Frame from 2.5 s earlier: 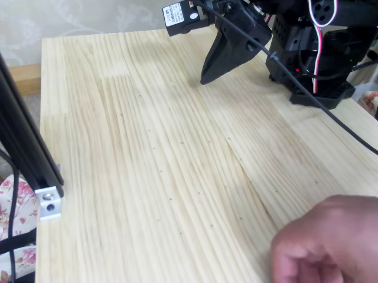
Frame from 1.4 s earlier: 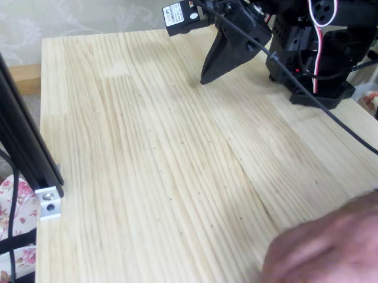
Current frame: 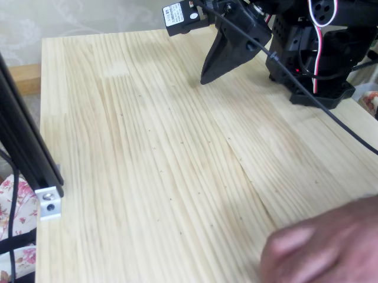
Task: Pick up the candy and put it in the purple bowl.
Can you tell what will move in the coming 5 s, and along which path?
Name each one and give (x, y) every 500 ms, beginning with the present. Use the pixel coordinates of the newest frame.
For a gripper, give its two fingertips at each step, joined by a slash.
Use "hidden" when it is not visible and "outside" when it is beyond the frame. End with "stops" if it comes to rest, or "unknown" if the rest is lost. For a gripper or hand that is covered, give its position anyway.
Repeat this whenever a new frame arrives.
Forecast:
black robot gripper: (201, 83)/(203, 84) (201, 83)/(203, 84) (201, 83)/(203, 84) (202, 83)/(204, 85) (202, 84)/(204, 85) (203, 85)/(204, 86) (203, 85)/(204, 86) (203, 85)/(204, 86) (202, 82)/(204, 83) (200, 77)/(203, 79) (214, 95)/(218, 98)

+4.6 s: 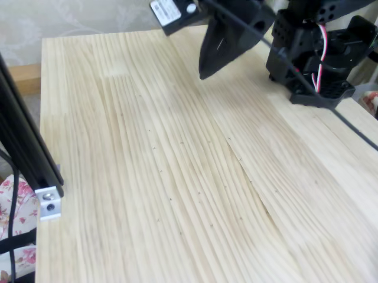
black robot gripper: (200, 77)/(203, 78) (218, 100)/(222, 103) (235, 123)/(242, 127) (252, 192)/(271, 189) outside outside outside outside outside outside outside

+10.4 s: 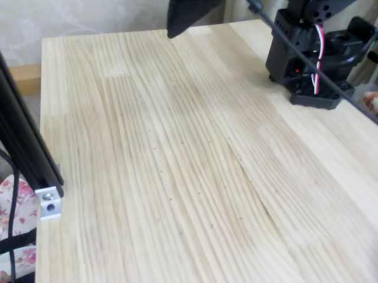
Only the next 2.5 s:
black robot gripper: (168, 36)/(171, 38) (185, 55)/(187, 57) (202, 75)/(204, 77) (209, 83)/(210, 84) stops

